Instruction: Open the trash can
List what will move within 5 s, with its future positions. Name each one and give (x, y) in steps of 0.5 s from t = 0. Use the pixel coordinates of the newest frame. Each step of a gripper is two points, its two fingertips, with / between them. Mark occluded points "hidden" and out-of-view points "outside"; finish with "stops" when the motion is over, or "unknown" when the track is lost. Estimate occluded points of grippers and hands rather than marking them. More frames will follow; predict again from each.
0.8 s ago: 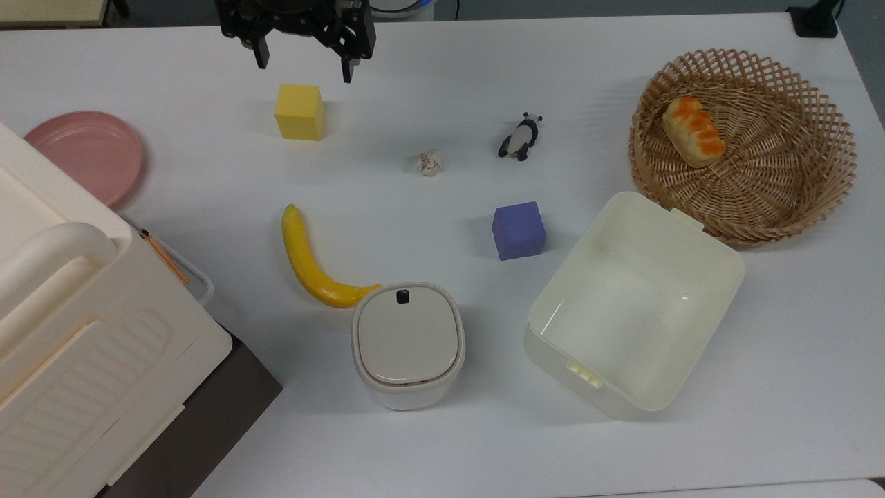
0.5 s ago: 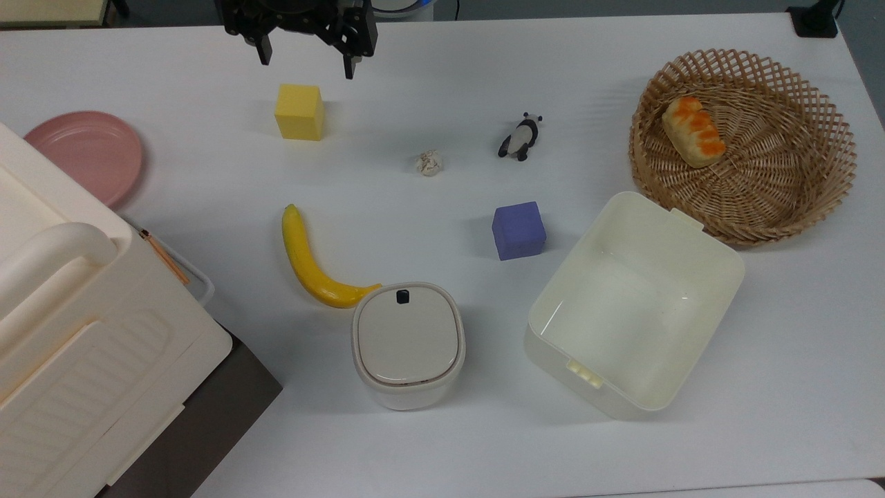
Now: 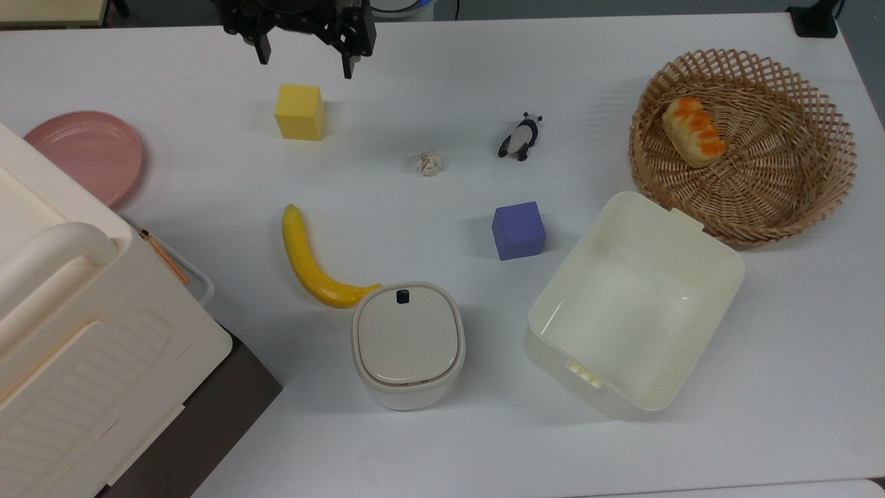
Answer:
black robot gripper: (264, 62)/(347, 77) (262, 62)/(345, 77) (261, 62)/(344, 77) (264, 65)/(347, 80) (267, 68)/(350, 82) (274, 73)/(357, 86) (291, 81)/(372, 91) (322, 104)/(355, 106) (355, 211)/(377, 212) (384, 290)/(398, 290) (397, 312)/(411, 312)

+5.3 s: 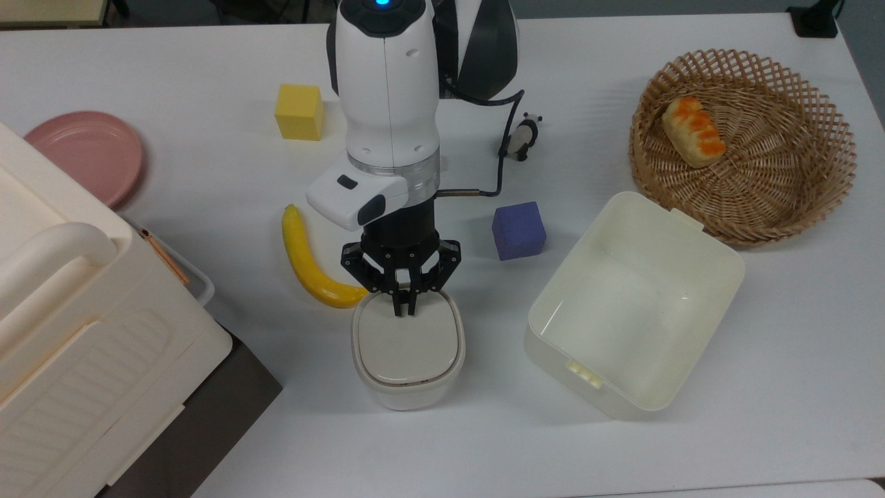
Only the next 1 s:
black robot gripper: (398, 315)/(411, 314) (358, 230)/(397, 232) (320, 100)/(395, 102)

